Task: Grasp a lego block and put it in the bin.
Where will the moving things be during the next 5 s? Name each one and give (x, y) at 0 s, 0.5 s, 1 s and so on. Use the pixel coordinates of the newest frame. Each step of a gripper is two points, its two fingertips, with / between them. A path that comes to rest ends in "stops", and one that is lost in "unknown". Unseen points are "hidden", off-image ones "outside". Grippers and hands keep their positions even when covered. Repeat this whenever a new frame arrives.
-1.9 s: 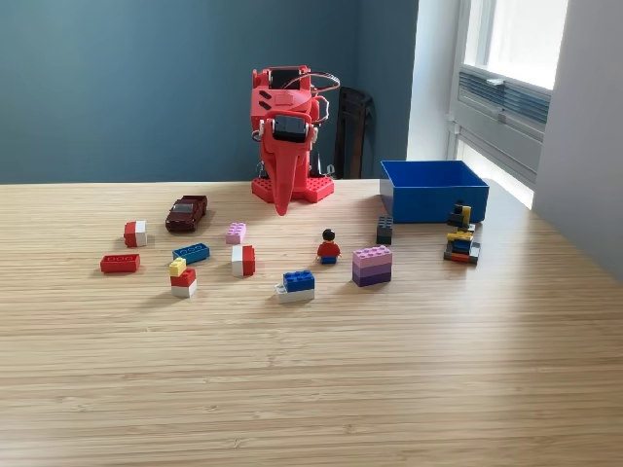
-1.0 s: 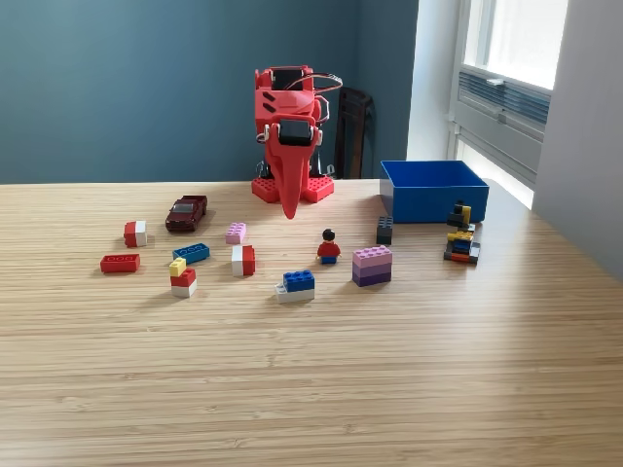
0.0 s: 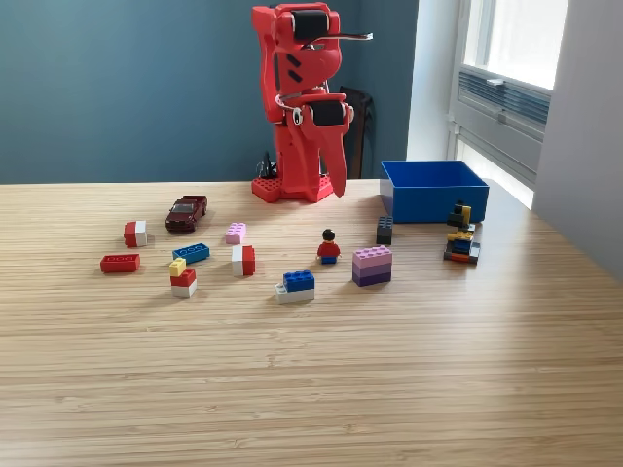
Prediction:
gripper: (320, 196)/(335, 200) (350, 174)/(381, 178) (356, 183)/(392, 198) (360, 181)/(399, 197) (359, 177)/(399, 194) (364, 175)/(401, 191) (374, 176)/(401, 185) (369, 203)/(393, 217) (378, 218)/(404, 234) (386, 216)/(420, 234) (388, 215)/(423, 234)

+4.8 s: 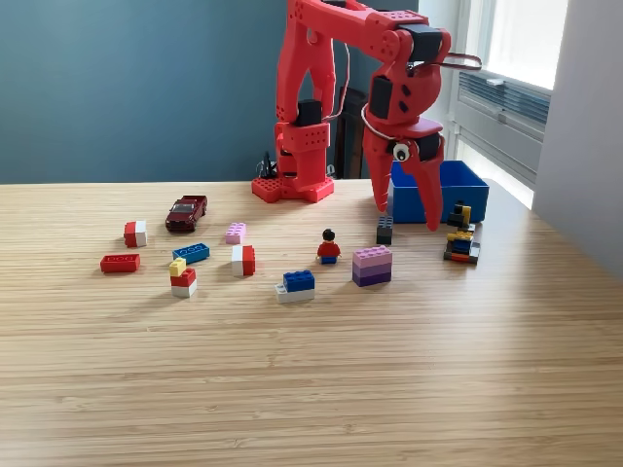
yellow, black and grey lego vehicle: (461, 234) (461, 234) (461, 234) (461, 234) (461, 235) (459, 231) (456, 219) (461, 182) (453, 158) (437, 156) (416, 182)
gripper: (387, 216)/(421, 235) (407, 199)/(444, 214) (444, 179)/(491, 187) (439, 225)/(487, 246) (443, 252)/(472, 267) (450, 250)/(458, 254) (445, 233)/(453, 237) (452, 197)/(461, 200) (450, 161)/(458, 163) (440, 160)/(448, 162) (434, 164)/(469, 174)

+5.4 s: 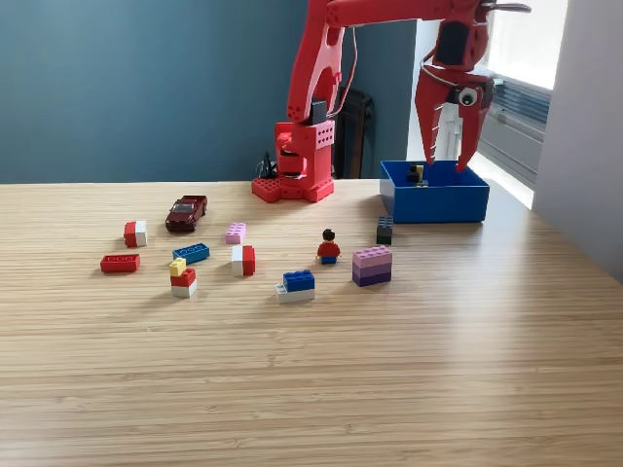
gripper: (436, 168)/(453, 173) (384, 199)/(384, 199) (342, 178)/(342, 178) (320, 171)/(320, 171) (320, 172)/(320, 172) (307, 186)/(307, 186) (229, 193)/(229, 193) (183, 188)/(183, 188) (161, 156)/(160, 156) (182, 173)/(156, 175) (204, 204)/(173, 211)

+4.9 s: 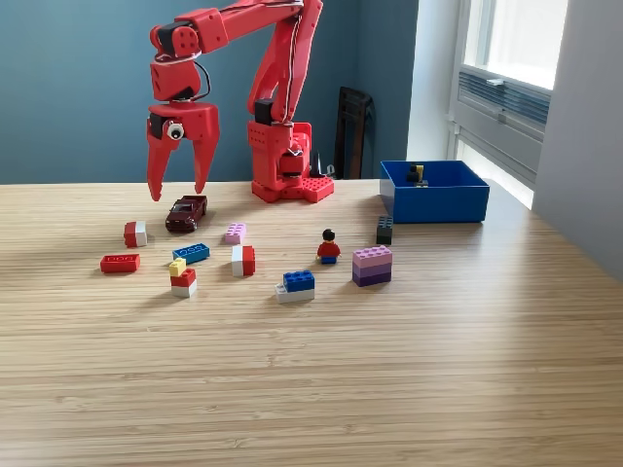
dark red toy pickup truck: (186, 213) (193, 204) (193, 203) (196, 202) (206, 191) (212, 169) (258, 145) (408, 131) (422, 154) hidden hidden
gripper: (196, 198)/(164, 203) (215, 212)/(185, 221) (203, 205)/(166, 214) (215, 208)/(184, 214) (216, 212)/(200, 216) (213, 190)/(198, 195) (266, 156)/(257, 159) (402, 142)/(414, 144) (419, 162)/(434, 167) (428, 186)/(446, 194) (453, 159)/(481, 167)

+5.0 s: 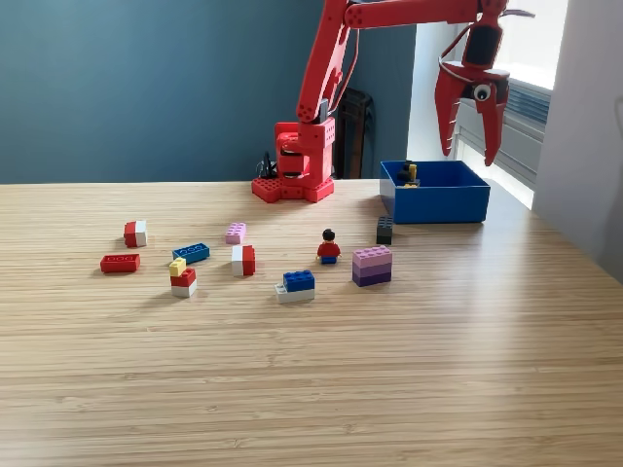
gripper: (453, 159)/(481, 167) (432, 150)/(454, 156) (360, 168)/(370, 175) (352, 175)/(361, 184) (353, 180)/(362, 189) (329, 193)/(334, 202) (267, 209)/(263, 218) (250, 209)/(243, 219) (226, 211)/(215, 222) (192, 210)/(165, 222) (166, 211)/(129, 219)

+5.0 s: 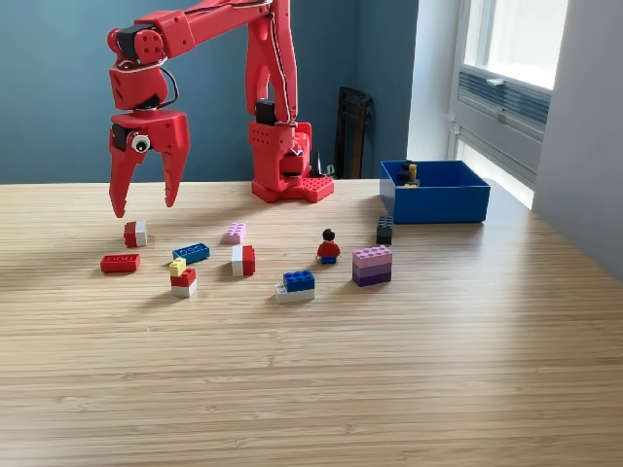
red and white lego block: (135, 233) (135, 233) (135, 233) (143, 232) (191, 220) (276, 196) (391, 171) (421, 152) (419, 174) (420, 188) (421, 190)
gripper: (166, 211)/(129, 219) (161, 219)/(126, 224) (157, 230)/(121, 237) (153, 238)/(140, 241) (176, 234)/(165, 238) (225, 200)/(215, 205) (399, 174)/(404, 178) (422, 156)/(431, 159) (425, 152)/(445, 158) (424, 154)/(429, 156) (344, 175)/(344, 175)

